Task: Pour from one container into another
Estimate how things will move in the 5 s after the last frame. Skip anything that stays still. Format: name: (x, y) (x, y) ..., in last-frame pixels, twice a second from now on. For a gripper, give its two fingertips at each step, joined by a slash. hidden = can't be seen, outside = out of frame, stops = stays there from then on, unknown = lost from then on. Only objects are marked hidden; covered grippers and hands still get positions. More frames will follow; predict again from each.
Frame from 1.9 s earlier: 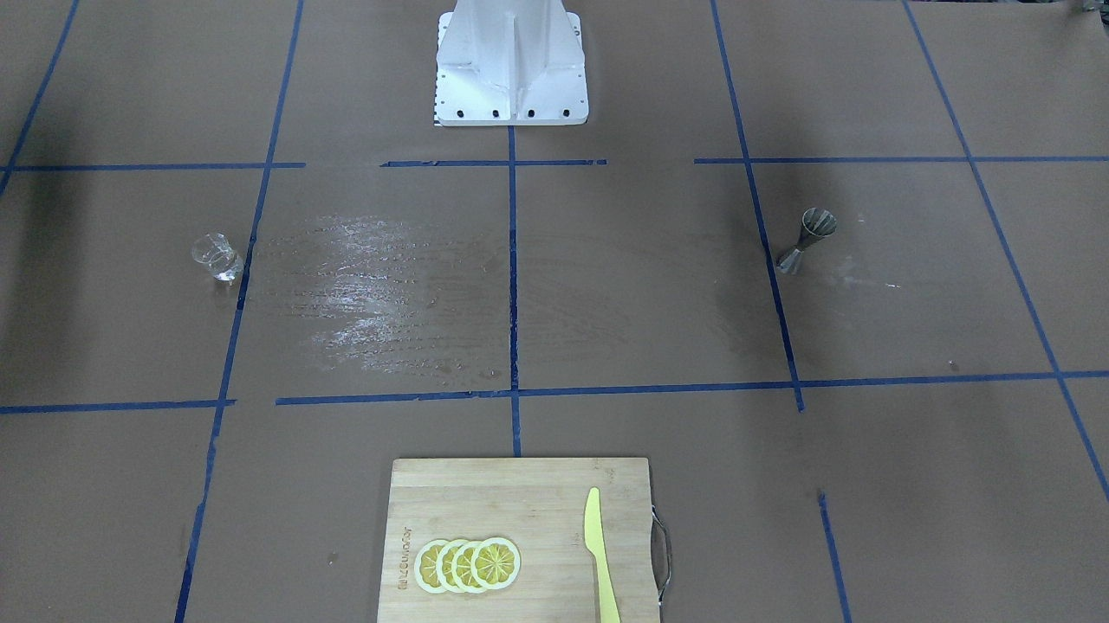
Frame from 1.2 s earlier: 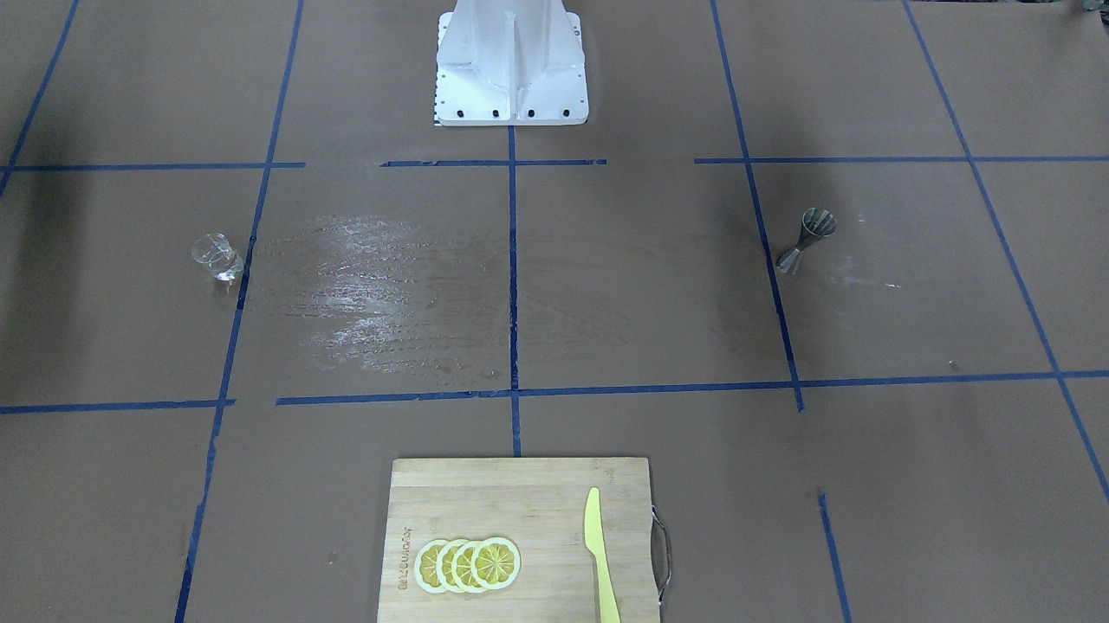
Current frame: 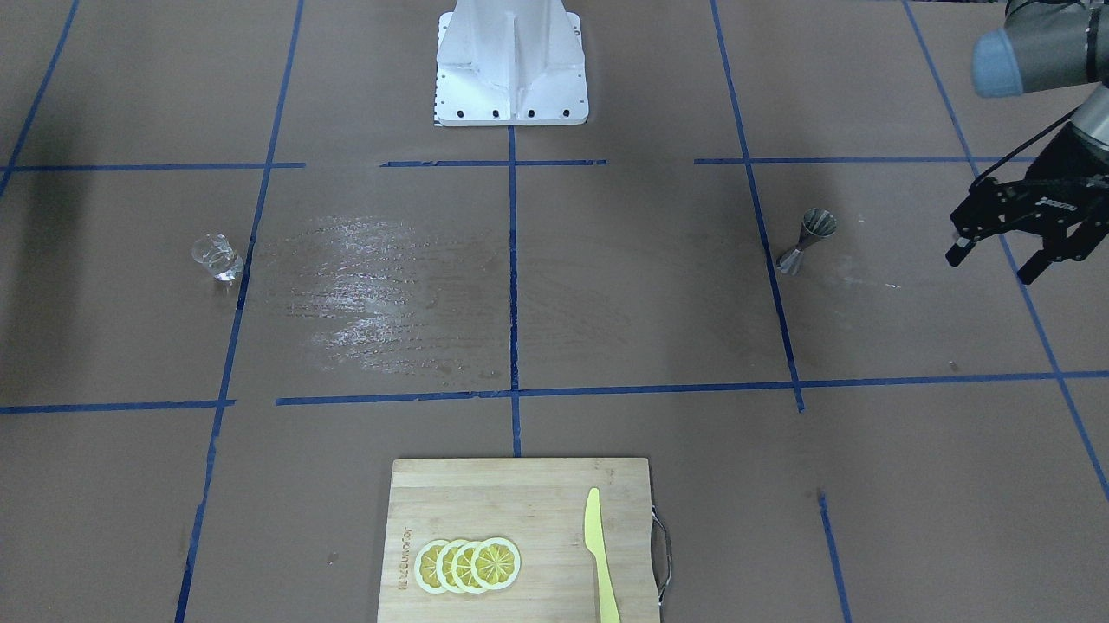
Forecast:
robot's left gripper: (1017, 279)/(950, 262) (958, 260)/(893, 237) (905, 265)/(840, 253) (871, 239)/(810, 234) (855, 224)/(795, 221) (857, 227)/(799, 226) (855, 237)/(798, 238) (848, 247)/(791, 248) (843, 251)/(787, 254) stops

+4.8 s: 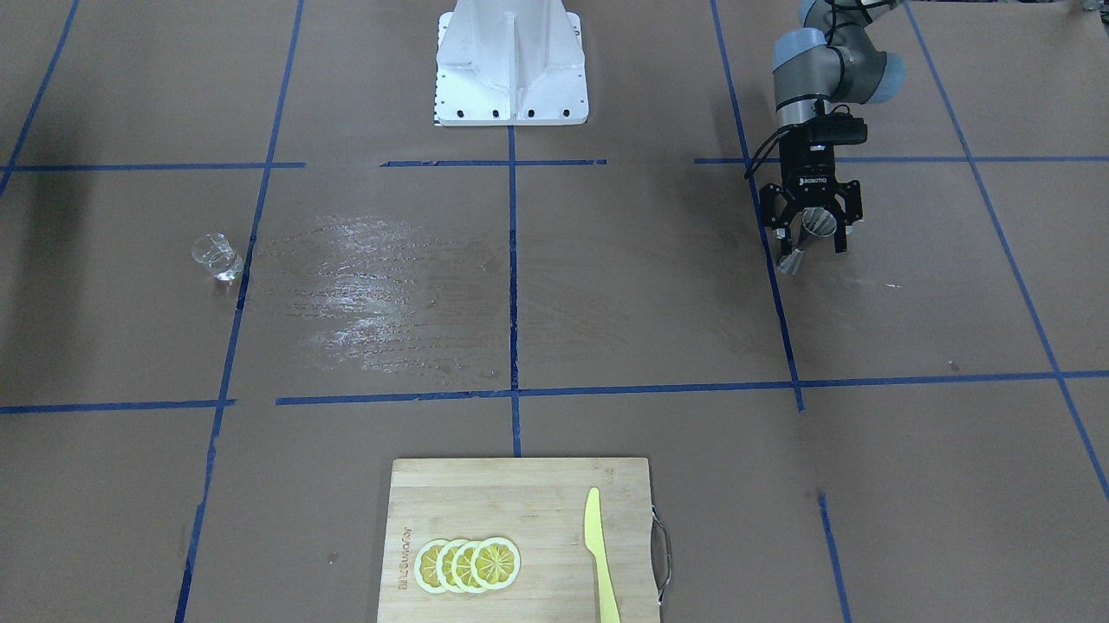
steel double-cone jigger: (806, 241) (806, 241) (806, 241) (807, 241) (812, 241) (815, 240) (813, 237) (807, 235) (795, 235) (783, 234) (773, 234)
robot's left gripper: (840, 253)/(789, 255) (830, 252)/(786, 254) (821, 252)/(784, 253) (812, 253)/(790, 254) (814, 252)/(801, 253) (819, 251)/(806, 251) (823, 249)/(810, 249) (803, 247)/(790, 247) (783, 247)/(770, 247) (775, 247)/(762, 246) (772, 246)/(760, 246)
robot's right gripper: outside outside outside outside outside outside outside outside (161, 252)/(96, 278) (280, 227)/(216, 242) (295, 206)/(234, 214)

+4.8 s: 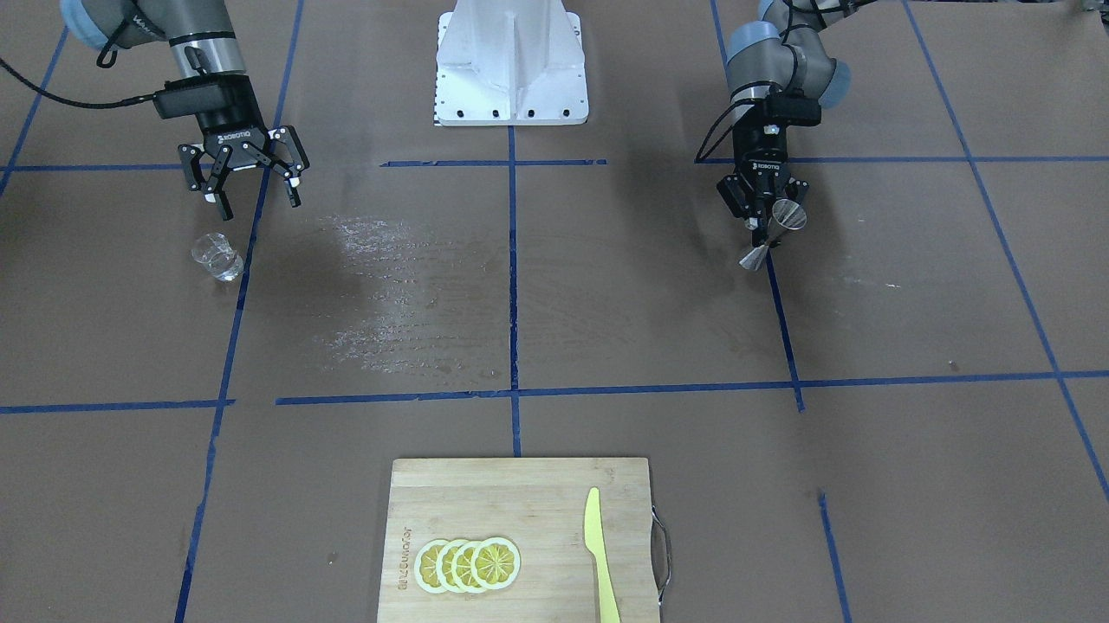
steel double-cone jigger: (775, 234) (771, 234) (768, 234) (767, 234) (767, 235) (766, 232) (763, 230) (760, 229) (749, 225) (730, 218) (686, 215)
small clear glass cup: (217, 258) (217, 258) (217, 258) (217, 258) (217, 258) (220, 258) (228, 254) (235, 251) (294, 238) (399, 216) (471, 198)
robot's left gripper: (773, 247)/(760, 246) (770, 246)/(757, 245) (767, 246)/(754, 245) (768, 247)/(755, 247) (767, 247)/(755, 246) (767, 246)/(754, 245) (763, 245)/(751, 244) (760, 244)/(747, 243) (757, 239)/(744, 238) (741, 232)/(728, 230) (688, 231)/(674, 229)
robot's right gripper: (302, 202)/(240, 213) (269, 227)/(211, 231) (256, 239)/(198, 242) (258, 244)/(200, 246) (258, 258)/(199, 258) (266, 270)/(208, 269) (249, 277)/(211, 276) (247, 277)/(212, 277) (309, 261)/(271, 263) (417, 239)/(379, 244) (506, 210)/(468, 216)

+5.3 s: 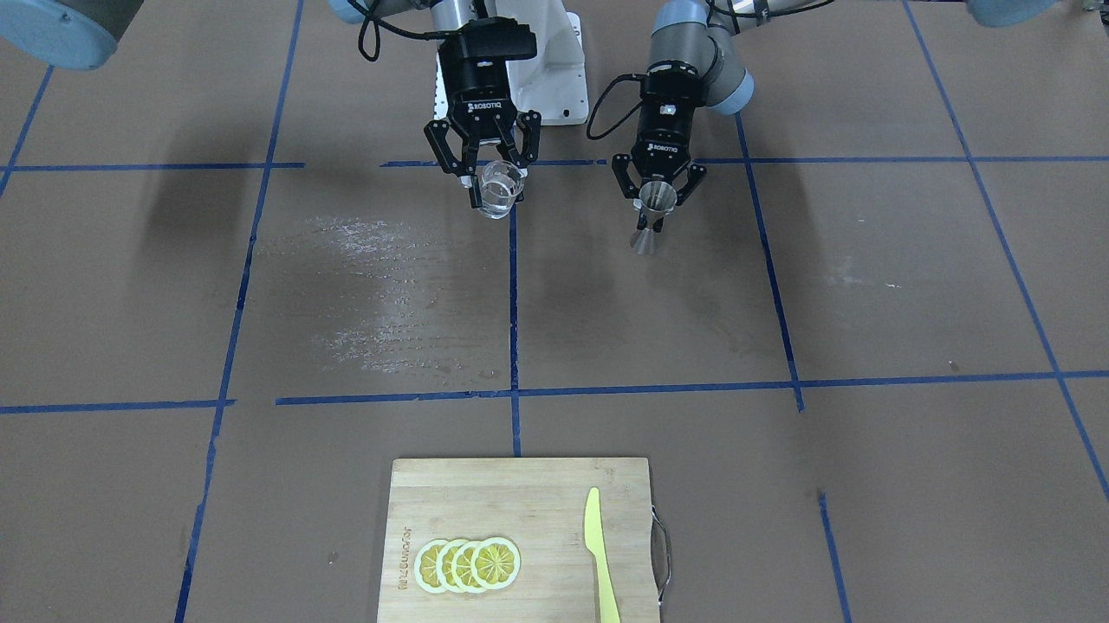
steel double-cone jigger: (653, 216) (615, 230) (577, 243) (553, 250) (546, 253) (543, 253) (540, 254) (537, 254) stops
small clear glass cup: (497, 190) (497, 199) (497, 208) (500, 212) (506, 211) (508, 213) (509, 214) (507, 215) (504, 215) (499, 217) (493, 220)
robot's left gripper: (655, 231)/(641, 229) (614, 253)/(601, 250) (586, 266)/(572, 262) (554, 268)/(540, 263) (553, 270)/(539, 265) (548, 268)/(534, 264) (544, 269)/(530, 264) (539, 268)/(525, 264) stops
robot's right gripper: (520, 205)/(484, 211) (519, 217)/(482, 223) (515, 229)/(477, 236) (520, 229)/(483, 237) (521, 228)/(488, 236) (517, 233)/(485, 240) (518, 232)/(488, 240) (512, 232)/(487, 240) (509, 231)/(487, 239) (503, 234)/(484, 241) (495, 237)/(477, 243)

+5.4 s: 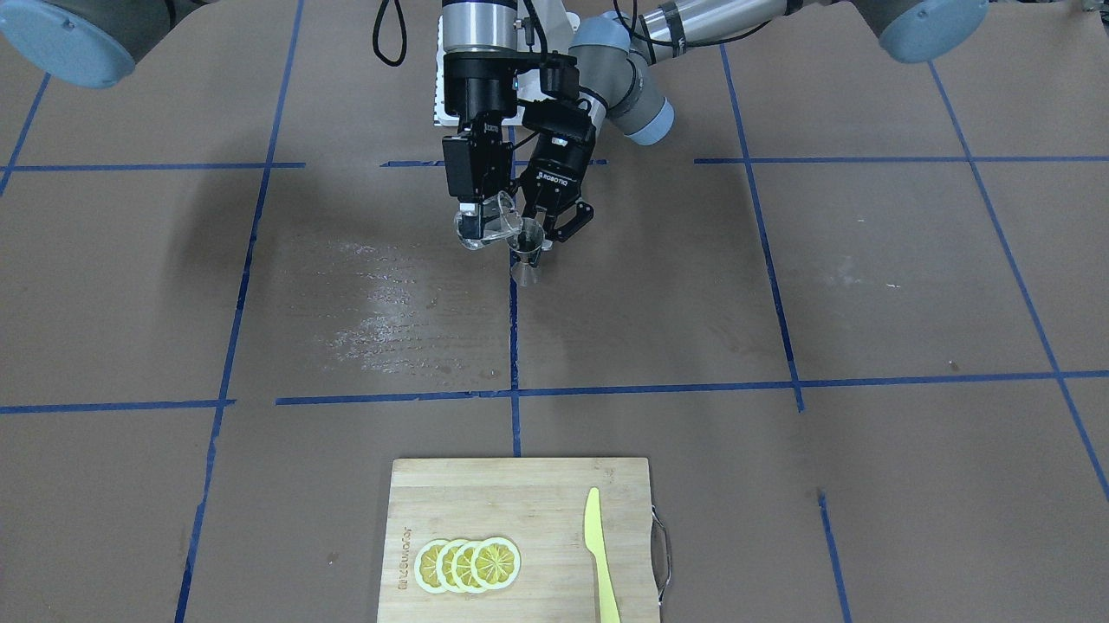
steel double-cone jigger: (527, 253) (525, 252) (523, 251) (522, 250) (522, 249) (522, 249) (539, 238) (566, 225) (651, 225) (735, 225) (816, 229)
small clear glass cup: (489, 222) (493, 220) (497, 219) (501, 218) (505, 217) (507, 208) (452, 209) (378, 214) (319, 231) (260, 248) (232, 257)
robot's left gripper: (532, 266)/(518, 261) (530, 265)/(516, 261) (528, 264)/(514, 260) (528, 264)/(514, 260) (527, 264)/(513, 259) (526, 263)/(512, 258) (532, 260)/(518, 255) (567, 244)/(552, 239) (641, 238)/(626, 233) (760, 241)/(745, 238) (856, 242)/(842, 239)
robot's right gripper: (492, 238)/(476, 243) (494, 237)/(479, 242) (499, 237)/(486, 242) (498, 239)/(487, 244) (504, 233)/(493, 237) (508, 225)/(483, 229) (479, 212)/(441, 219) (406, 232)/(364, 240) (322, 261)/(280, 265) (264, 273)/(225, 277) (252, 280)/(213, 284)

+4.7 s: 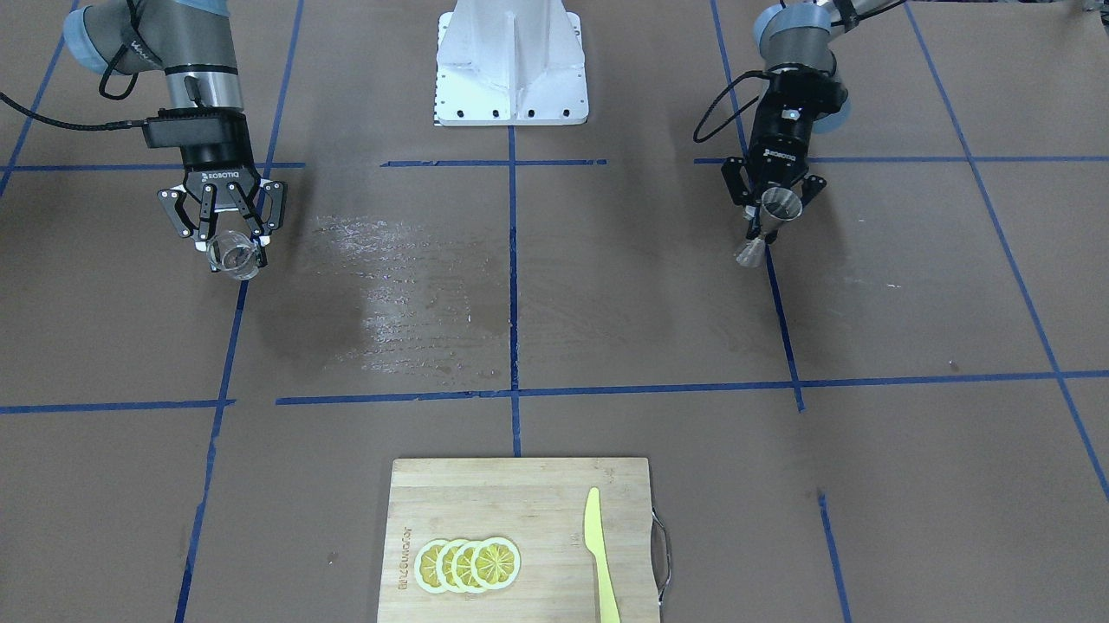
steel double-cone jigger: (769, 225) (849, 231) (901, 237) (902, 244) (898, 247) (891, 248) (884, 249) stops
robot's left gripper: (808, 240)/(793, 237) (878, 248)/(864, 245) (904, 252)/(890, 250) (906, 257)/(891, 255) (896, 259)/(882, 257) (891, 259)/(877, 257) (884, 260)/(871, 258) (883, 260)/(867, 257) (890, 259)/(857, 254) (906, 248)/(849, 236) (925, 205)/(871, 185)

